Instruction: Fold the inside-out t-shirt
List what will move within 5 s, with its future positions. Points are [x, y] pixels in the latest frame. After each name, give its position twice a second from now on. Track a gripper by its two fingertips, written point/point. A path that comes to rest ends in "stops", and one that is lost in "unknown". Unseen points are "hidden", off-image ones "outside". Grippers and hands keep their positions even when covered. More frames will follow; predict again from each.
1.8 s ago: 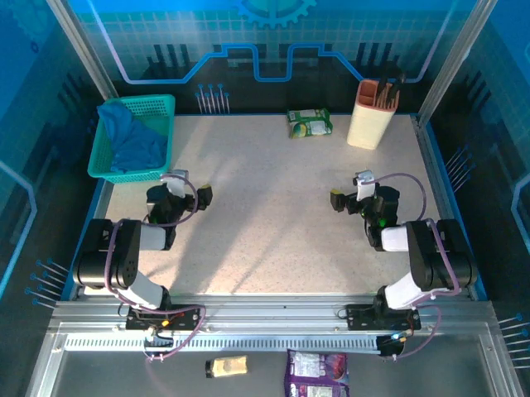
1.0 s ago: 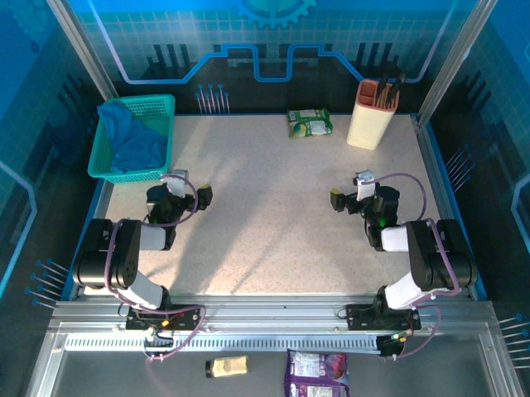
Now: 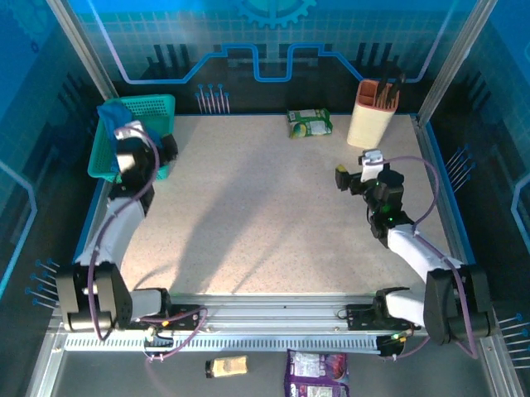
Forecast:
blue t-shirt: [133, 140] [133, 140] [134, 140] [136, 142] [167, 158] [241, 195] [286, 219] [287, 220] [287, 220] [288, 220] [312, 212]
robot's left gripper: [135, 147]/[166, 138] [127, 138]/[150, 126] [132, 143]/[150, 132] [142, 146]/[142, 146] [139, 83]/[139, 83] [232, 99]/[232, 99] [272, 183]/[287, 184] [220, 198]/[235, 195] [203, 207]/[218, 202] [202, 210]/[217, 206] [230, 199]/[244, 196]
robot's right gripper: [342, 166]/[370, 161] [331, 163]/[354, 160] [326, 171]/[348, 168] [329, 172]/[352, 169] [330, 164]/[353, 161] [332, 166]/[356, 162] [315, 183]/[336, 179] [266, 217]/[280, 208] [233, 226]/[246, 217] [246, 227]/[247, 225] [325, 202]/[325, 202]

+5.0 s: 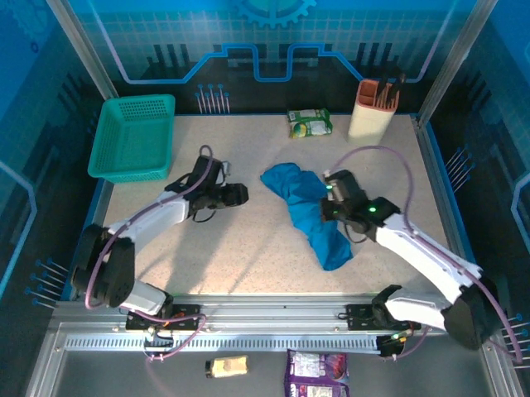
blue t-shirt: [312, 212] [328, 208] [329, 203] [328, 177] [318, 187] [311, 203] [311, 203] [311, 203] [313, 204] [290, 188] [274, 190]
robot's left gripper: [231, 198]/[245, 196] [266, 187]/[278, 186] [266, 180]/[269, 180] [230, 133]/[230, 133] [210, 133]/[210, 133] [226, 161]/[237, 159] [278, 214]/[292, 213] [296, 218]/[305, 220] [299, 177]/[299, 177] [256, 109]/[256, 109] [216, 200]/[224, 199]
robot's right gripper: [327, 202]/[327, 202] [372, 201]/[372, 201] [371, 195]/[371, 195] [393, 165]/[394, 165] [384, 142]/[385, 142] [359, 169]/[373, 171] [343, 215]/[356, 217] [345, 202]/[356, 205] [357, 170]/[358, 170] [376, 122]/[377, 123] [290, 212]/[301, 209]

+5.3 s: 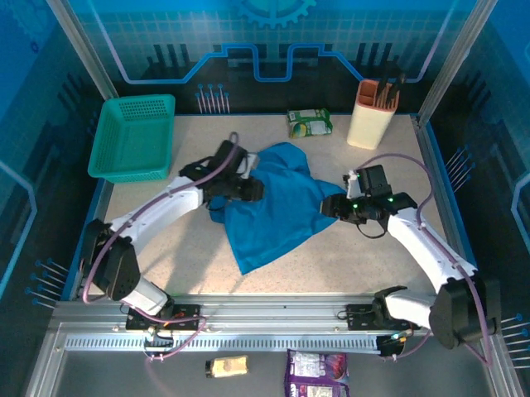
robot's left gripper: [251, 192]/[260, 193] [277, 216]/[285, 218] [276, 221]/[284, 223] [283, 228]/[291, 231] [286, 234]/[295, 238] [281, 223]/[297, 233] [277, 224]/[291, 234] [282, 223]/[294, 232] [292, 231]/[292, 231] [297, 216]/[297, 216] [296, 219]/[297, 219]
robot's right gripper: [323, 209]/[336, 212] [335, 214]/[345, 220] [334, 210]/[335, 210] [326, 208]/[337, 211] [330, 210]/[331, 210] [324, 193]/[325, 193] [326, 193]/[326, 193] [331, 192]/[331, 192] [335, 191]/[340, 193] [310, 205]/[330, 219] [304, 203]/[315, 225]

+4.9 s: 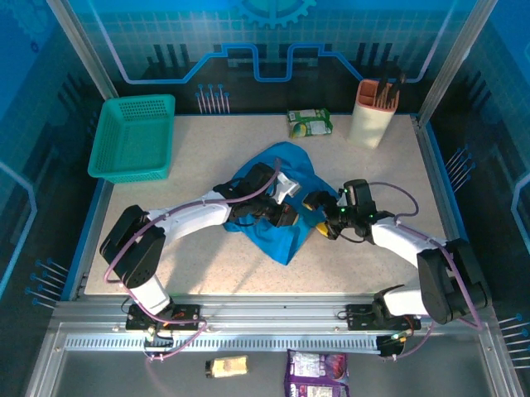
robot's left gripper: [296, 219]/[297, 219] [296, 218]/[297, 218] [294, 218]/[294, 218] [288, 212]/[299, 220] [290, 206]/[309, 219] [284, 212]/[284, 212] [288, 181]/[289, 181] [284, 190]/[285, 190] [282, 194]/[283, 194] [273, 179]/[273, 179] [230, 210]/[230, 210]
robot's right gripper: [304, 204]/[316, 225] [302, 199]/[309, 223] [312, 196]/[316, 210] [317, 198]/[317, 198] [310, 191]/[311, 192] [324, 170]/[325, 171] [320, 185]/[328, 188] [299, 222]/[299, 222] [293, 187]/[294, 187] [306, 184]/[306, 184] [274, 216]/[278, 215]

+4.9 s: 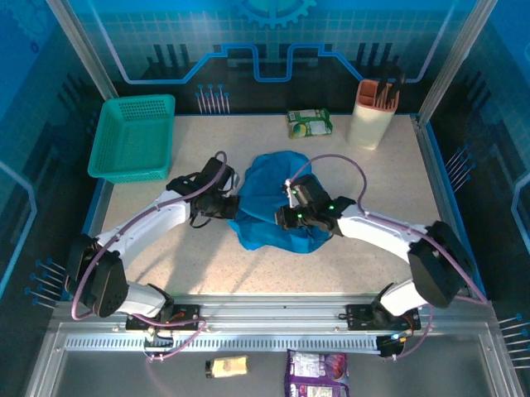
blue t-shirt: [277, 204] [275, 201] [273, 197] [272, 198] [272, 198] [272, 197] [291, 188] [266, 229] [267, 229] [275, 218] [287, 200]
robot's left gripper: [232, 211]/[232, 211] [237, 197]/[237, 197] [243, 185]/[244, 185] [235, 186]/[235, 186] [229, 187]/[230, 187] [220, 177]/[220, 177] [213, 177]/[213, 177] [216, 196]/[230, 194] [277, 211]/[289, 214] [283, 219]/[283, 219] [249, 165]/[249, 165]
robot's right gripper: [279, 218]/[281, 217] [266, 216]/[270, 215] [269, 191]/[270, 191] [287, 181]/[291, 181] [271, 198]/[283, 199] [281, 199]/[282, 199] [311, 164]/[311, 164] [286, 190]/[296, 188] [300, 221]/[313, 219] [307, 219]/[308, 220] [351, 177]/[352, 177]

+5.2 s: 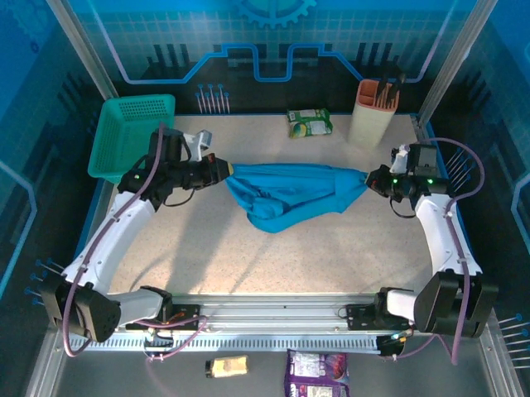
blue t-shirt: [292, 193] [272, 216] [268, 216] [279, 211] [286, 217] [289, 211] [293, 203] [298, 187] [290, 189] [270, 216] [269, 216]
robot's left gripper: [232, 170]/[232, 170] [250, 183]/[250, 183] [253, 181]/[253, 181] [251, 169]/[251, 169] [261, 191]/[275, 193] [268, 223]/[287, 229] [258, 219]/[261, 220] [216, 165]/[217, 165] [201, 162]/[202, 162] [196, 176]/[197, 176] [197, 177]/[198, 177]
robot's right gripper: [368, 180]/[369, 181] [318, 193]/[331, 193] [264, 217]/[278, 215] [287, 195]/[287, 195] [290, 200]/[290, 200] [292, 199]/[292, 199] [308, 190]/[309, 190] [349, 150]/[349, 150] [343, 137]/[349, 138] [325, 209]/[335, 208] [309, 258]/[320, 259]

